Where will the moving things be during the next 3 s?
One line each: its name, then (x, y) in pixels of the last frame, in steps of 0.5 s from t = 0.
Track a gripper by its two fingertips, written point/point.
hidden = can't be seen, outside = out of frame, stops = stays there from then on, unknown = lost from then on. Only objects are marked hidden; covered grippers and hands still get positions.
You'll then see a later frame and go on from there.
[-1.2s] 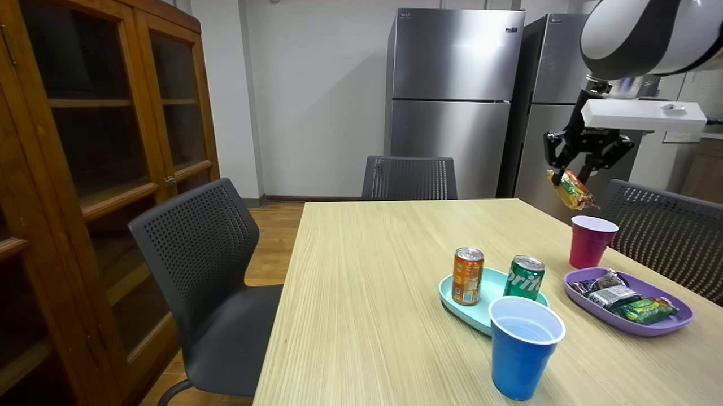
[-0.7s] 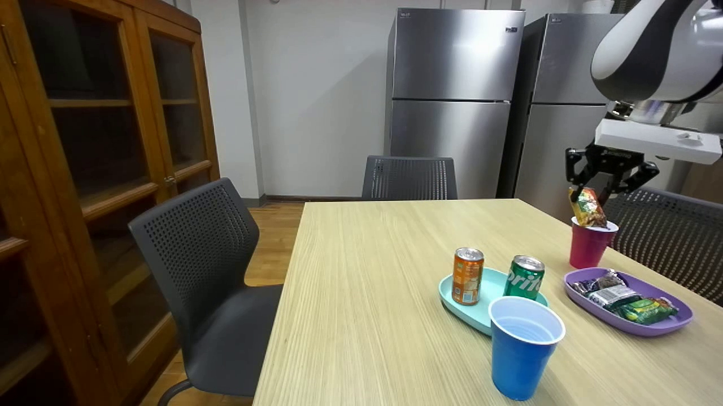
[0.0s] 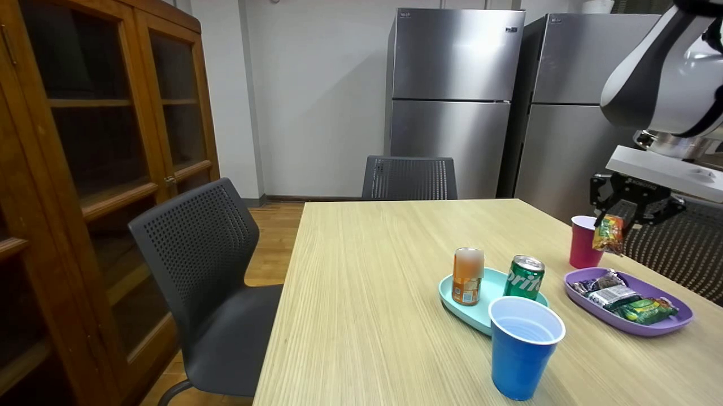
orange snack packet: (609, 233) (621, 252) (633, 272) (640, 286) (639, 293) stops
gripper: (621, 234)/(598, 226) (642, 263)/(618, 253) (655, 285)/(630, 274) (655, 289)/(630, 278) (656, 292)/(621, 275) (645, 264)/(594, 242) (634, 239)/(580, 221)

